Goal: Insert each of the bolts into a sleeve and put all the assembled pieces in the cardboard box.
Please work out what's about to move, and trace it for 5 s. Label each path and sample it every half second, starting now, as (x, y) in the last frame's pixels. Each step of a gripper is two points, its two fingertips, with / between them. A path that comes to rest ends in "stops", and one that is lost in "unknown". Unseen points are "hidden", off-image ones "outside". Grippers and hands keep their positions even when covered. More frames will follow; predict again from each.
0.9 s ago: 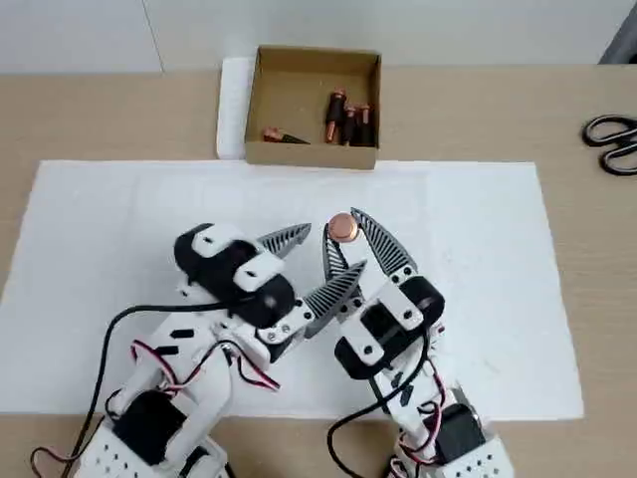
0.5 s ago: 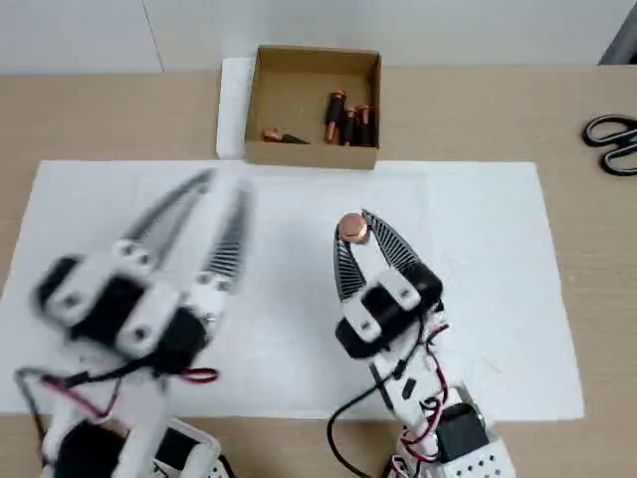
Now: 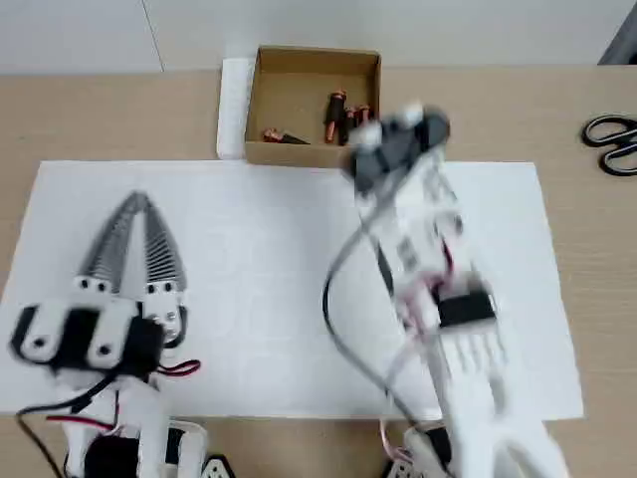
copper bolt with black sleeve: hidden hidden (314, 99) hidden (318, 116) stops
left gripper: (135, 192)/(143, 193) (81, 193)/(88, 193) (60, 197)/(67, 196) (52, 198)/(59, 197) (105, 199)/(112, 199) (141, 214)/(148, 213) (143, 236)/(150, 235) (194, 256)/(201, 256) (220, 266)/(227, 265) stops
right gripper: (362, 169)/(382, 159) (324, 108)/(344, 100) (310, 100)/(330, 93) (305, 96)/(330, 89) (323, 105)/(350, 98) (364, 154)/(384, 149) (406, 222)/(417, 218) (396, 282)/(403, 280) stops

